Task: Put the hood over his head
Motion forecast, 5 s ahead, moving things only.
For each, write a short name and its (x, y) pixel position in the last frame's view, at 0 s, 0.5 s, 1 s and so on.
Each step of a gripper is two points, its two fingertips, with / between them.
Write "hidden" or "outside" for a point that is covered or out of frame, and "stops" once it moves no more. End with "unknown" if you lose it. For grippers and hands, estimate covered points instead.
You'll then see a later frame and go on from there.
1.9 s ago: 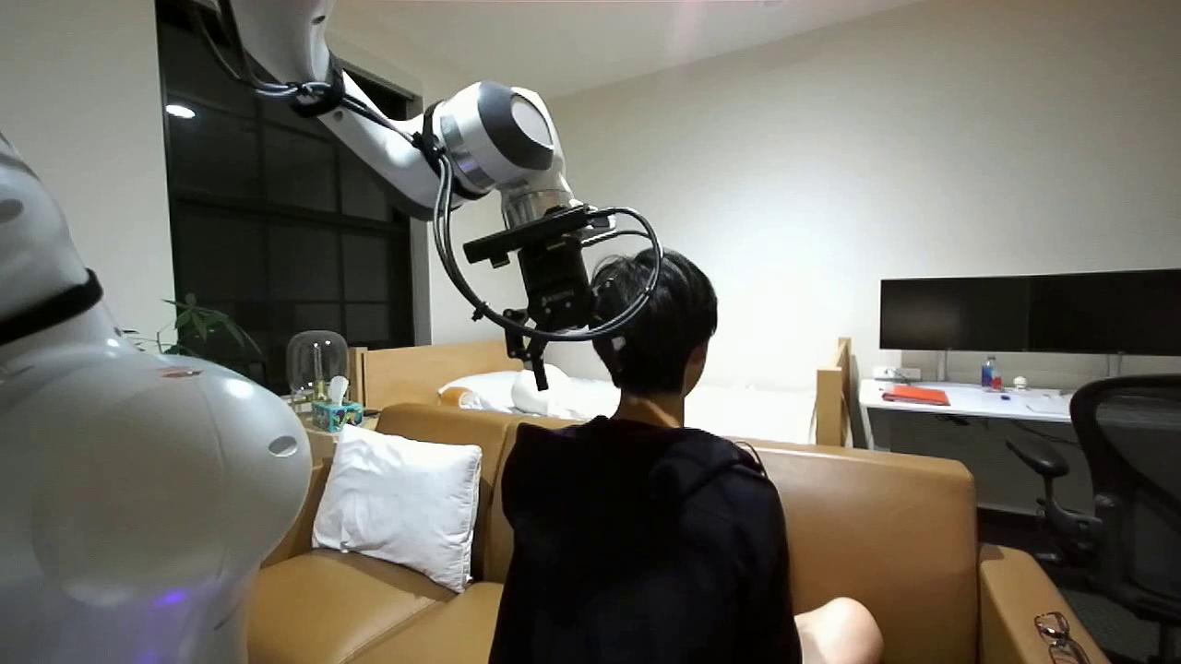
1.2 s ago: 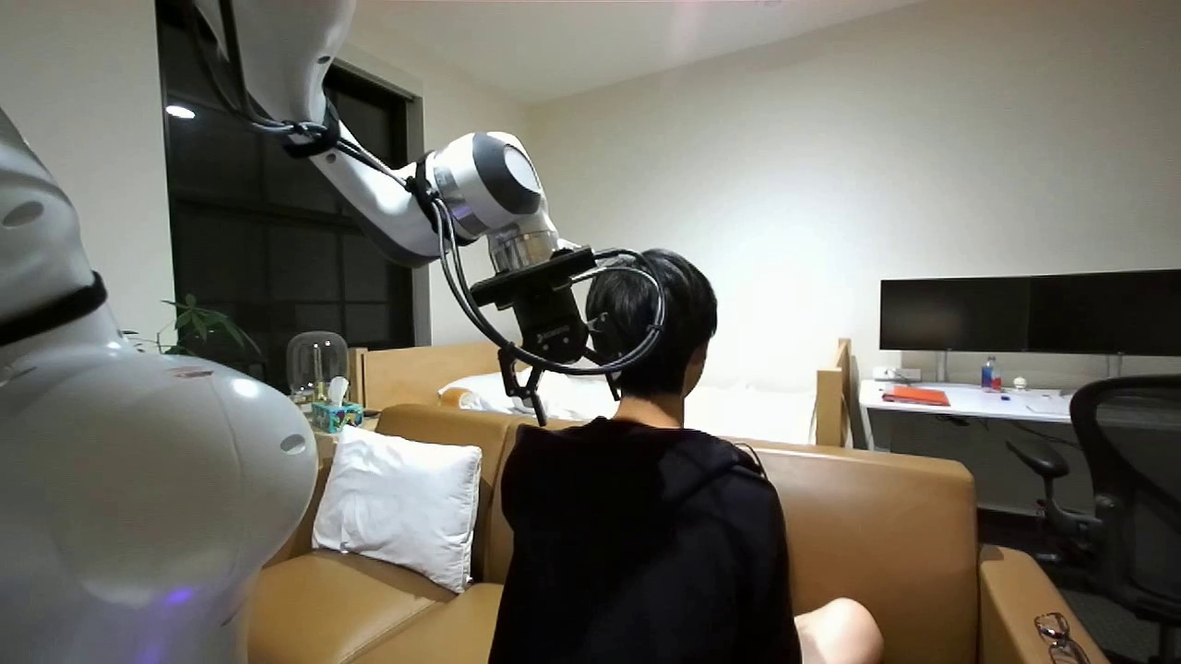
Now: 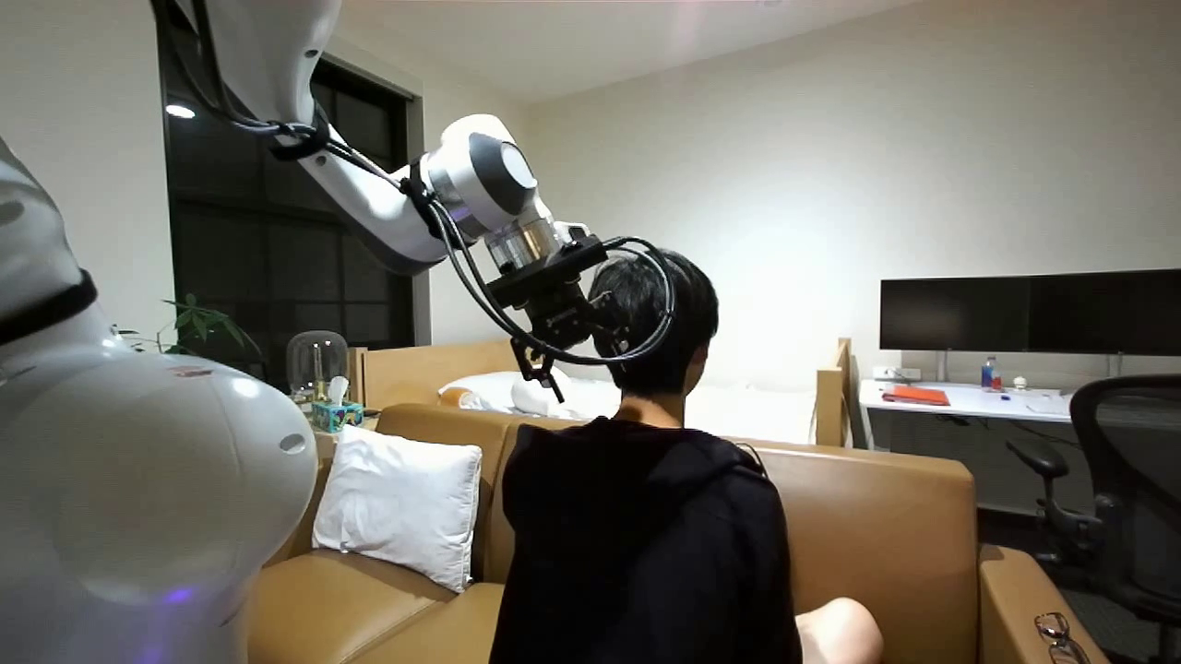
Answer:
gripper: (624, 371)/(566, 400) (625, 372)/(566, 402) (622, 373)/(563, 402) (580, 370)/(524, 394) (532, 400)/(477, 419) (538, 416)/(481, 433) (539, 417)/(482, 434) (545, 427)/(487, 444) (549, 442)/(490, 456) (549, 453)/(505, 464) (536, 459)/(522, 463)

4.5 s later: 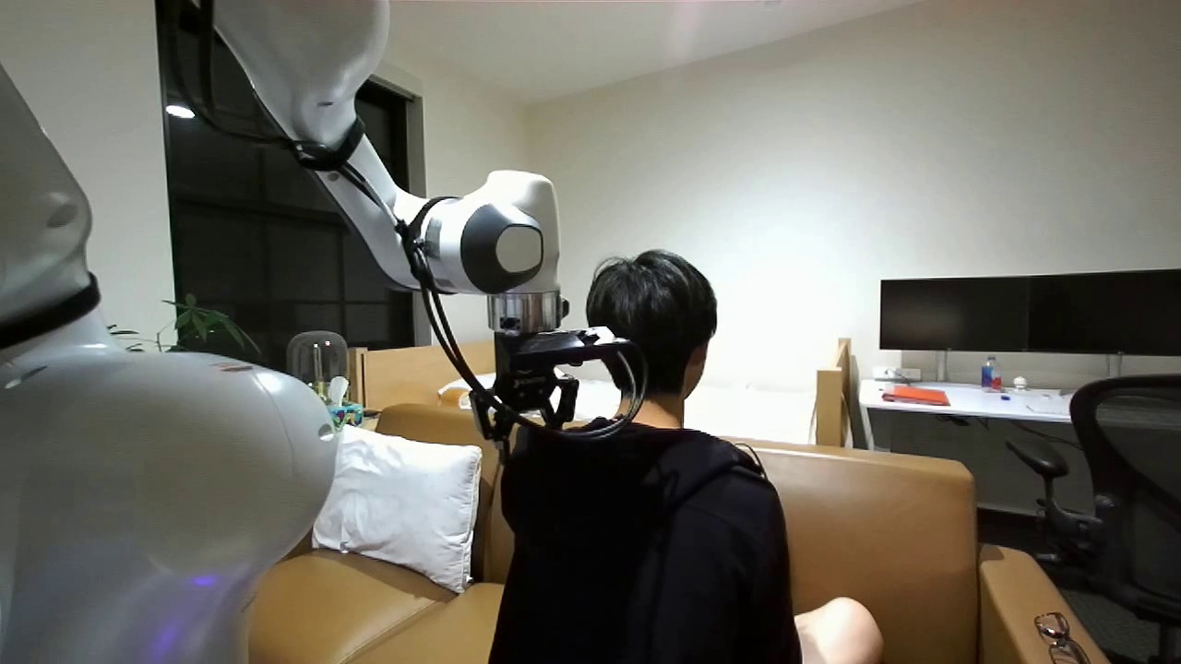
black hoodie hood: (602, 476) (602, 476) (602, 472) (600, 461) (597, 445) (595, 432) (594, 430) (594, 430) (599, 421) (606, 405) (615, 387)
gripper: (548, 453)/(506, 464) (535, 459)/(523, 462) (537, 452)/(535, 452) (555, 417)/(553, 417) (562, 378)/(560, 378) (566, 344)/(564, 345) (562, 347)/(560, 347) (561, 348)/(559, 348) (574, 338)/(572, 339) (590, 320)/(588, 320) (622, 292)/(620, 292)

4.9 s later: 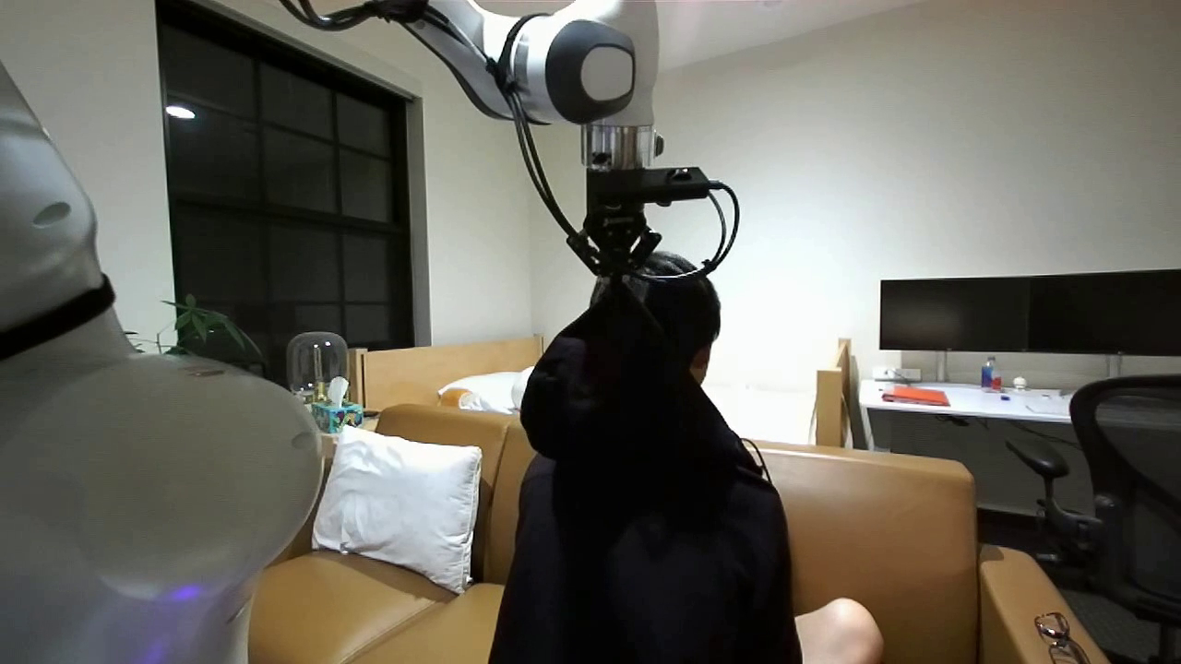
black hoodie hood: (613, 389) (620, 382) (626, 376) (626, 375) (630, 369) (633, 360) (638, 354) (643, 348) (646, 345) stops
gripper: (614, 298)/(612, 299) (629, 290)/(626, 290) (627, 291)/(625, 292) (627, 288)/(625, 288) (633, 267)/(631, 267) (636, 248)/(634, 248) (661, 230)/(659, 230) (666, 230)/(664, 230) (664, 231)/(662, 231) (660, 238)/(658, 237) (674, 229)/(672, 229)

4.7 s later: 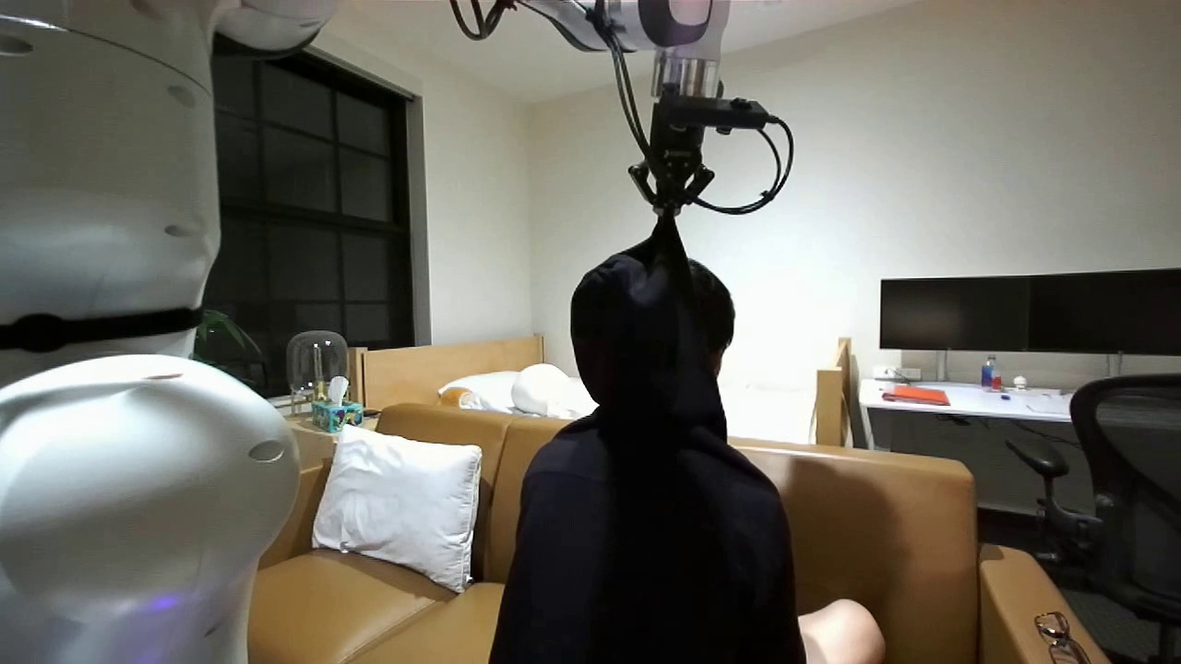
black hoodie hood: (648, 345) (658, 344) (669, 343) (676, 349) (679, 353) (677, 350) (675, 351) (675, 353) (679, 358) (684, 363) (687, 365)
gripper: (665, 233)/(663, 233) (678, 226)/(676, 226) (690, 239)/(688, 238) (713, 255)/(711, 255) (713, 250)/(711, 250) (690, 245)/(688, 245) (687, 251)/(685, 250) (687, 250)/(685, 250) (687, 256)/(685, 256) (700, 265)/(698, 265) (711, 278)/(709, 278)

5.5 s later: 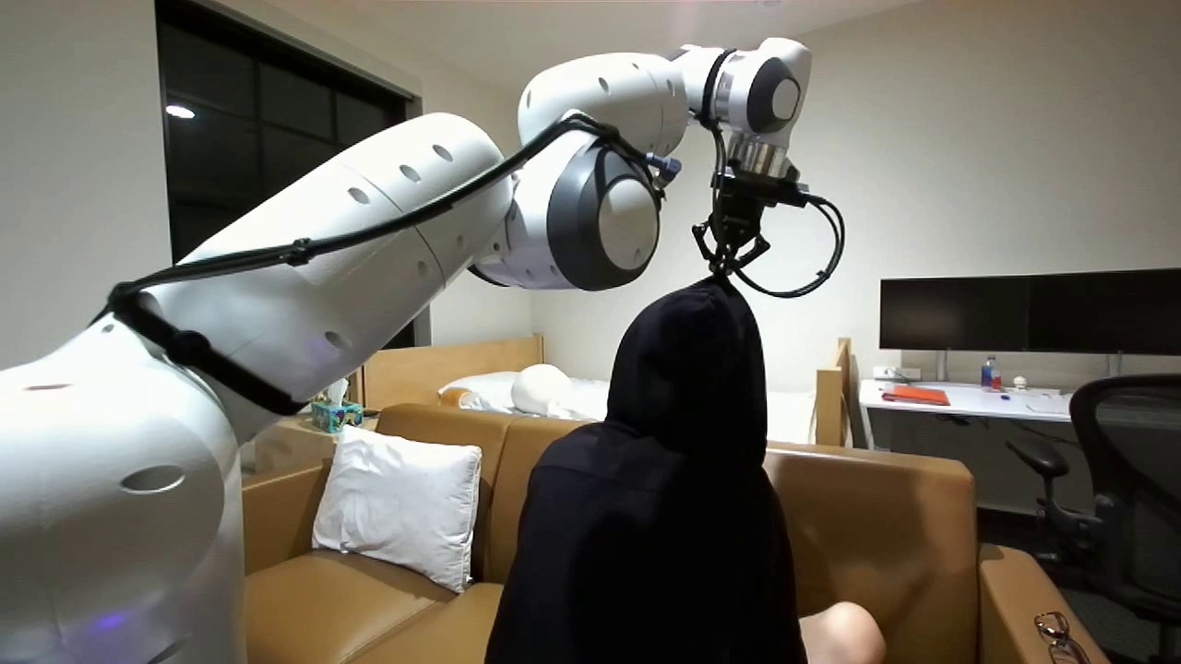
gripper: (716, 289)/(714, 288) (715, 303)/(712, 302) (721, 308)/(709, 304) (736, 308)/(700, 297) (743, 291)/(694, 277) (739, 257)/(688, 246) (720, 244)/(670, 232) (700, 234)/(653, 219) (697, 231)/(651, 215) (696, 232)/(650, 216) (683, 233)/(638, 217)

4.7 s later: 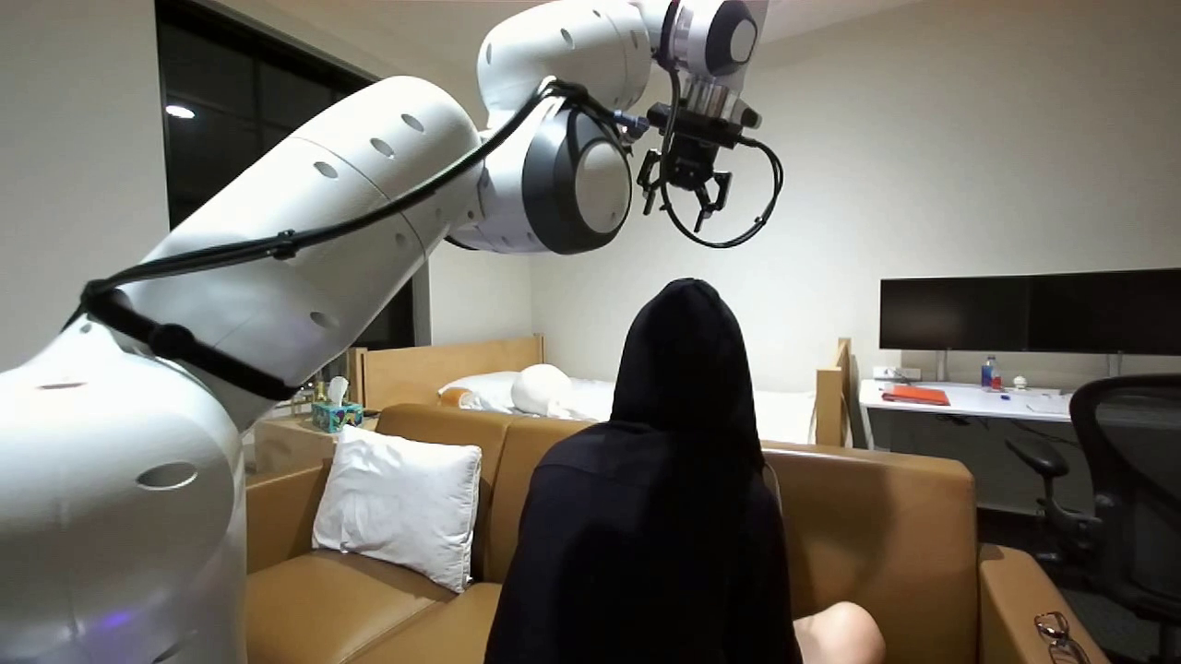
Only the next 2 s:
gripper: (694, 232)/(649, 216) (674, 234)/(629, 218) (645, 235)/(602, 219) stops

